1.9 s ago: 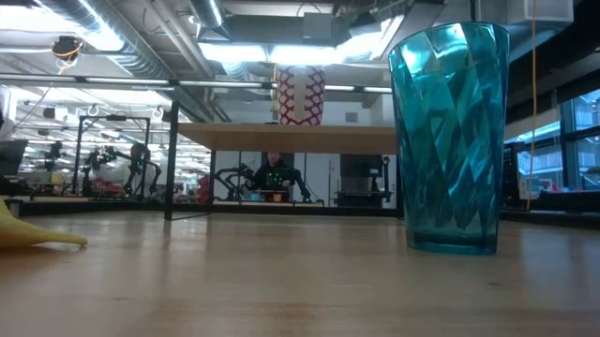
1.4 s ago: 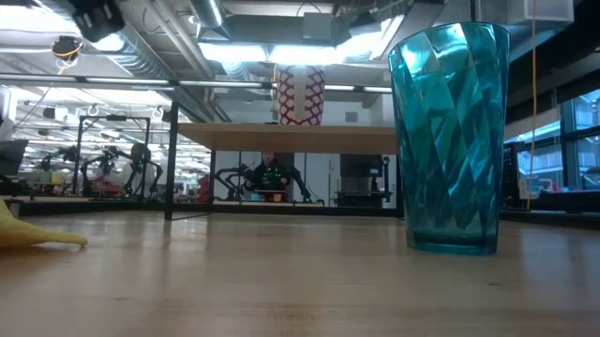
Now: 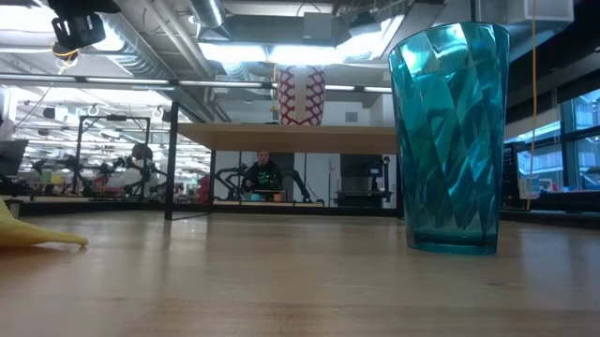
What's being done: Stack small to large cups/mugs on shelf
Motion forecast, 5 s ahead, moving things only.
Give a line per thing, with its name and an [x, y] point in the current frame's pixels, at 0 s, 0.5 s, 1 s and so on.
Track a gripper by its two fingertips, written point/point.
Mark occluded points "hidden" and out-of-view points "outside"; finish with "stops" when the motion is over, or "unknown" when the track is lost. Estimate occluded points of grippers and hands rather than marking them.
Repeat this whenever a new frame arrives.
pink mug: hidden hidden hidden hidden hidden hidden hidden [541, 35] [411, 53] [377, 72] [367, 91]
robot's left gripper: [116, 9]/outside [115, 12]/outside [115, 12]/outside [115, 12]/outside [112, 16]/[109, 4] [112, 17]/[109, 5] [112, 17]/[109, 5] [113, 16]/[110, 4] [113, 15]/[110, 3] [113, 15]/[110, 3] [120, 19]/[118, 8]
robot's right gripper: outside outside outside outside outside outside outside outside [408, 23]/[409, 24] [401, 74]/[402, 75] [385, 76]/[386, 77]

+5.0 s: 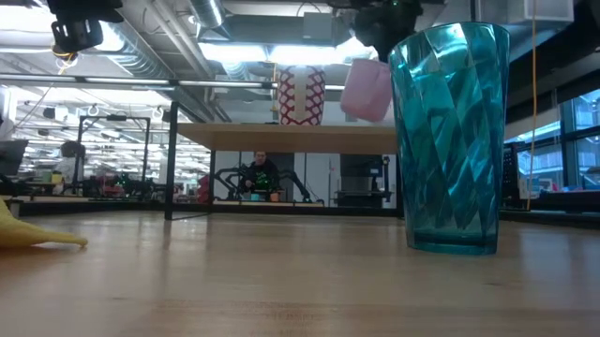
pink mug: [367, 91] [371, 95] [374, 99] [371, 101] stops
robot's left gripper: [120, 19]/[118, 8] [120, 20]/[118, 8] [120, 20]/[118, 8] [120, 20]/[118, 8] [119, 21]/[117, 10] [119, 22]/[117, 11] [118, 25]/[117, 13] outside [155, 2]/outside stops
robot's right gripper: [385, 76]/[386, 77] [387, 86]/[388, 86] [391, 86]/[391, 86] [386, 84]/[390, 87] [375, 83]/[380, 86] [372, 77]/[376, 78] outside outside outside outside/[525, 16] [466, 50]/[479, 63]

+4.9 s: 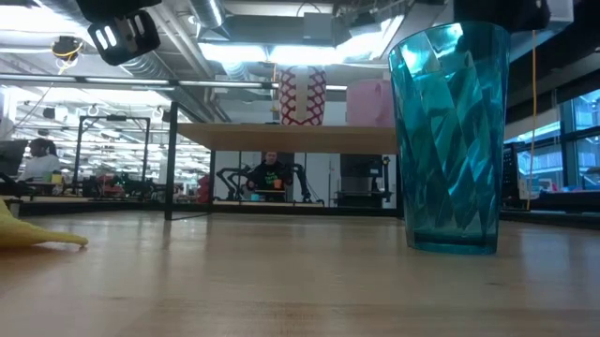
teal faceted tumbler: [450, 136] [450, 136] [386, 109] [305, 97] [252, 105] [236, 103] [237, 105] [235, 119] [233, 129] stops
robot's left gripper: outside outside outside [156, 0]/outside [175, 22]/[171, 4] [174, 23]/[170, 6] [174, 22]/[171, 4] [174, 22]/[171, 4] [184, 17]/outside outside [171, 9]/[176, 1]
robot's right gripper: [467, 36]/[479, 52] [468, 83]/[478, 92] [406, 66]/[409, 70] [330, 53]/[334, 59] [272, 56]/[274, 60] [265, 51]/[269, 58] [261, 49]/[265, 56] [253, 44]/[262, 60] [253, 53]/[262, 67] [243, 44]/[252, 58] outside/[269, 4]

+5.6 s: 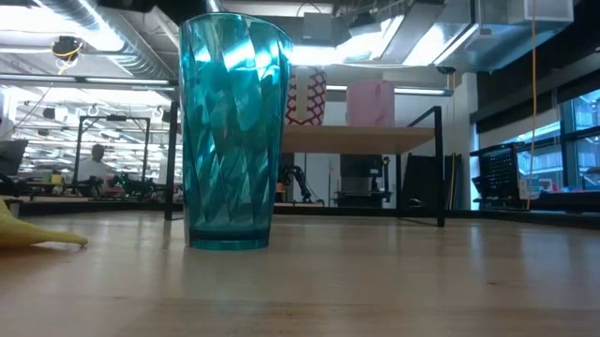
robot's left gripper: [194, 31]/[201, 22] [196, 53]/[204, 44] [192, 51]/[200, 41] [198, 32]/[205, 22] [186, 51]/[192, 43] [189, 53]/[195, 45] [187, 51]/[193, 42] [188, 51]/[193, 43] [198, 58]/[205, 51] [198, 62]/[206, 54] [198, 45]/[205, 35]
robot's right gripper: outside outside outside outside outside outside outside outside outside outside/[528, 10] outside/[520, 3]

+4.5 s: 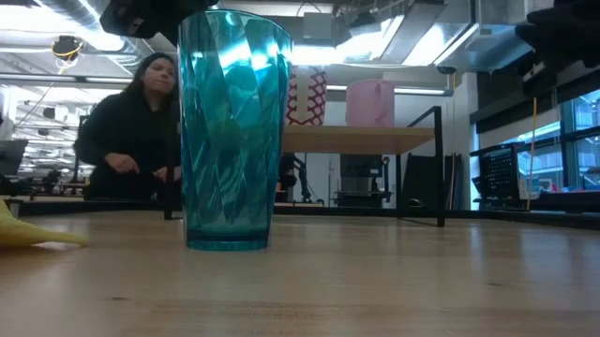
teal faceted tumbler: [232, 128] [232, 128] [233, 128] [241, 127] [219, 123] [214, 75] [224, 24] [226, 43] [218, 63] [233, 61] [238, 72]
robot's left gripper: [198, 62]/[206, 54] [198, 45]/[205, 35] [199, 56]/[206, 47] [203, 64]/[211, 55] [199, 91]/[207, 83] [207, 66]/[207, 66] outside [213, 24]/[213, 24] [203, 53]/[203, 53] [216, 43]/[216, 43] [226, 55]/[226, 55]
robot's right gripper: outside/[528, 10] outside/[520, 3] outside/[520, 3] outside/[520, 3] outside/[519, 5] [521, 9]/[511, 21] [519, 11]/[510, 23] [518, 10]/[509, 22] [518, 11]/[508, 23] [517, 16]/[508, 28] [517, 17]/[508, 29]

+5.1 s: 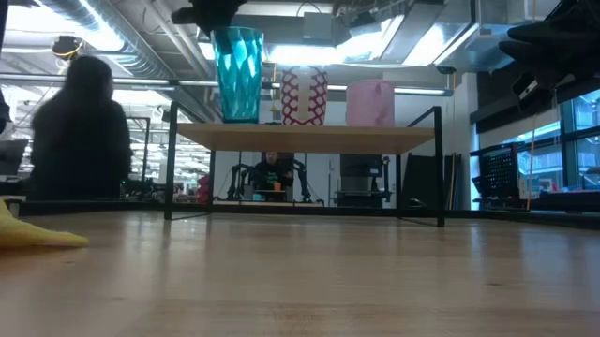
robot's left gripper: [226, 55]/[226, 55] [224, 55]/[224, 55] [225, 55]/[225, 55] [227, 62]/[229, 61] [225, 55]/[229, 53] outside outside outside outside [85, 69]/[74, 64] [82, 74]/[70, 68]

